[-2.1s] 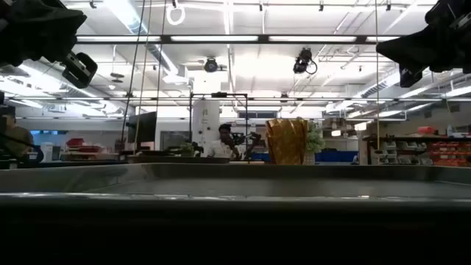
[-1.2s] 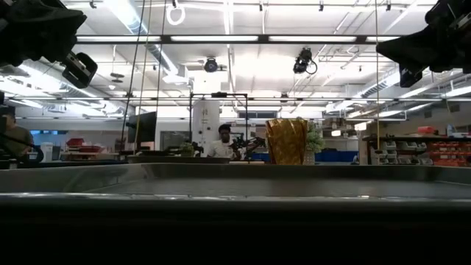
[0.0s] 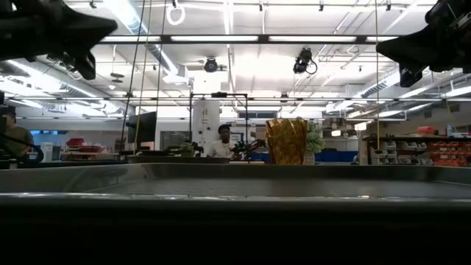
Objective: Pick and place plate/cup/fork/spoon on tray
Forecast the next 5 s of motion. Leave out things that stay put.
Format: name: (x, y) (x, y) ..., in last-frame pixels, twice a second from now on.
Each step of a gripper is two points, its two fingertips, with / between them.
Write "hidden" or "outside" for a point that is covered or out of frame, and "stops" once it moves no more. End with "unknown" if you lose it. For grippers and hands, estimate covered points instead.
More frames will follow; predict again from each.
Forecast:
robot's left gripper: (118, 27)/(117, 25) (124, 30)/(123, 29) (146, 56)/(146, 56) (172, 65)/(172, 64) (220, 77)/(222, 74) (248, 106)/(252, 103) (264, 108)/(270, 103) (261, 107)/(268, 103) (264, 118)/(272, 115) (265, 122)/(273, 120) (265, 126)/(273, 124)
robot's right gripper: (377, 47)/(376, 48) (381, 17)/(380, 19) (372, 34)/(372, 35) (361, 56)/(361, 57) (349, 68)/(349, 68) (345, 98)/(345, 99) (343, 97)/(343, 97) (339, 88)/(340, 88) (338, 88)/(339, 88) (335, 89)/(335, 89) (333, 93)/(333, 93)

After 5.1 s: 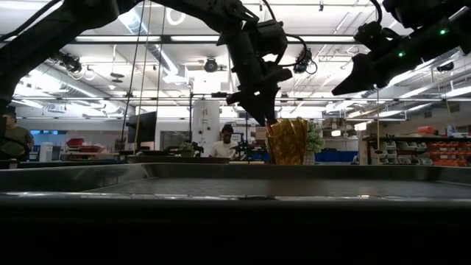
amber faceted cup: (287, 144) (285, 144) (282, 144) (284, 142) (286, 139) (313, 113) (355, 93) (352, 126) (348, 130) (344, 137) (344, 137)
robot's left gripper: (265, 126)/(272, 124) (264, 128)/(272, 126) (264, 134)/(272, 133) (267, 134)/(270, 133) (276, 130)/(276, 130) (300, 104)/(301, 103) (339, 85)/(339, 85) (333, 113)/(333, 113) (330, 115)/(332, 114) (333, 124)/(341, 120) (320, 92)/(330, 84)
robot's right gripper: (332, 93)/(332, 93) (332, 93)/(332, 93) (332, 93)/(332, 93) (331, 93)/(332, 92) (334, 94)/(335, 94) (347, 89)/(347, 89) stops

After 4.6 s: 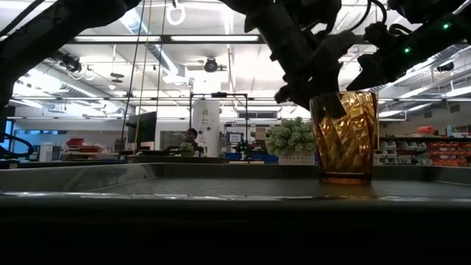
amber faceted cup: (344, 137) (344, 137) (344, 137) (353, 137) (377, 137) (392, 137) (396, 137) stops
robot's left gripper: (332, 121)/(342, 116) (310, 91)/(319, 83) (291, 124)/(295, 122) (320, 146)/(328, 145) (339, 153)/(350, 152) (359, 148)/(370, 146) (357, 150)/(368, 149) (300, 110)/(303, 114) (280, 120)/(282, 124) (262, 110)/(266, 112) (241, 100)/(243, 101)
robot's right gripper: (347, 90)/(347, 90) (347, 90)/(347, 90) (346, 90)/(346, 90) (346, 90)/(346, 90) (346, 90)/(346, 90) (345, 89)/(346, 89) (345, 88)/(345, 88) (341, 68)/(341, 68) (328, 73)/(329, 73) (311, 76)/(312, 76) (284, 70)/(284, 70)

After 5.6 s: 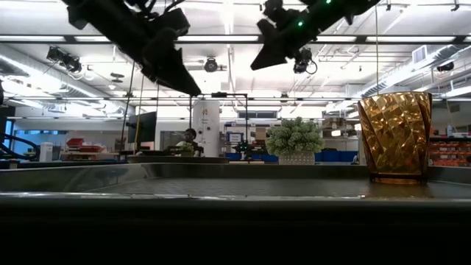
robot's left gripper: (200, 95)/(202, 94) (179, 99)/(182, 96) (163, 100)/(165, 98) (155, 86)/(157, 81) (155, 85)/(158, 78) (151, 97)/(155, 90) (146, 101)/(151, 99) (149, 110)/(153, 106) (143, 117)/(148, 113) (142, 130)/(147, 127) (137, 135)/(143, 132)
robot's right gripper: (251, 69)/(251, 69) (240, 83)/(241, 83) (231, 78)/(232, 79) (223, 67)/(226, 69) (218, 70)/(222, 73) (229, 94)/(233, 95) (229, 90)/(232, 91) (227, 91)/(231, 93) (229, 95)/(232, 97) (226, 88)/(229, 90) (227, 89)/(230, 91)

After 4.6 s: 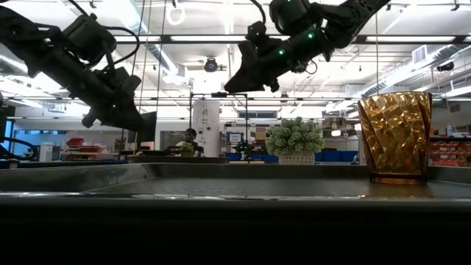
dark round plate: (178, 162) (178, 162) (178, 162) (178, 162) (176, 162) (172, 162) (167, 162) (171, 157) (186, 135) (192, 119) (202, 120)
robot's left gripper: (142, 129)/(147, 126) (135, 140)/(141, 136) (130, 151)/(141, 149) (129, 158)/(138, 158) (125, 161)/(132, 160) (127, 161)/(131, 160) (131, 159)/(132, 159) (141, 153)/(141, 153) (160, 124)/(160, 124) (174, 115)/(174, 115) (181, 125)/(181, 124)
robot's right gripper: (225, 86)/(228, 89) (227, 90)/(230, 91) (226, 89)/(229, 90) (224, 87)/(227, 89) (224, 86)/(227, 88) (224, 86)/(227, 88) (223, 86)/(227, 88) (224, 87)/(227, 89) (236, 86)/(239, 87) (249, 75)/(252, 76) (252, 76)/(254, 77)

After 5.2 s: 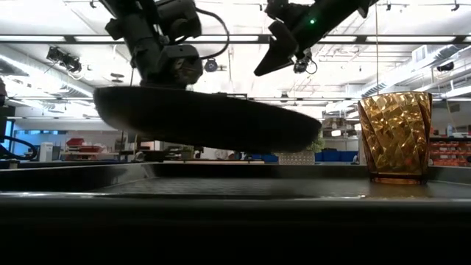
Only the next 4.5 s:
dark round plate: (206, 120) (266, 138) (325, 157) (351, 155) (357, 165) (361, 166) (356, 166) stops
robot's left gripper: (186, 130)/(186, 129) (228, 131)/(228, 131) (260, 146)/(260, 146) (279, 151)/(279, 151) (291, 157)/(295, 154) (269, 157)/(276, 152) (270, 115)/(273, 112) (244, 120)/(244, 120) (214, 93)/(214, 90) (186, 83)/(187, 79)
robot's right gripper: (255, 73)/(258, 73) (270, 63)/(272, 63) (287, 66)/(289, 66) (286, 66)/(288, 66) (285, 63)/(286, 64) (284, 62)/(286, 63) (283, 59)/(285, 61) (284, 61)/(286, 62) (282, 66)/(285, 67) (285, 84)/(289, 86)

